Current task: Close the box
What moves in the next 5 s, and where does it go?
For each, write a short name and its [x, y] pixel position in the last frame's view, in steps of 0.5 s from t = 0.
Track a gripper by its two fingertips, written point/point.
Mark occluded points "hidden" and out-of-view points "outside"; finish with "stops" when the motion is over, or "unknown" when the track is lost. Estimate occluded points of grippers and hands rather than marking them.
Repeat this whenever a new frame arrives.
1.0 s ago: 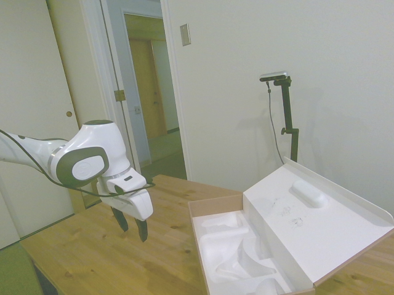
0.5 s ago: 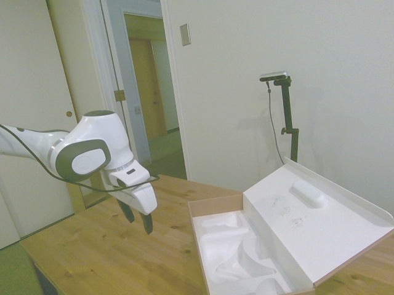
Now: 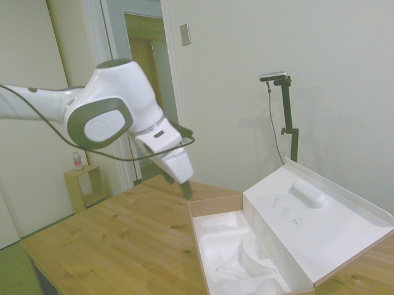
cardboard box with hinged lid: [281, 235] [281, 235] [281, 235] [281, 235] [281, 235] [281, 235] [281, 235] [280, 234] [271, 232] [258, 229] [258, 229]
gripper: [188, 197]/[172, 184] [269, 185]/[249, 167] [344, 182]/[315, 162] [387, 183]/[351, 162] outside/[368, 156] outside/[385, 156] outside/[377, 177] outside/[384, 196] [374, 204]/[347, 178] [318, 175]/[292, 161] [292, 172]/[269, 166]

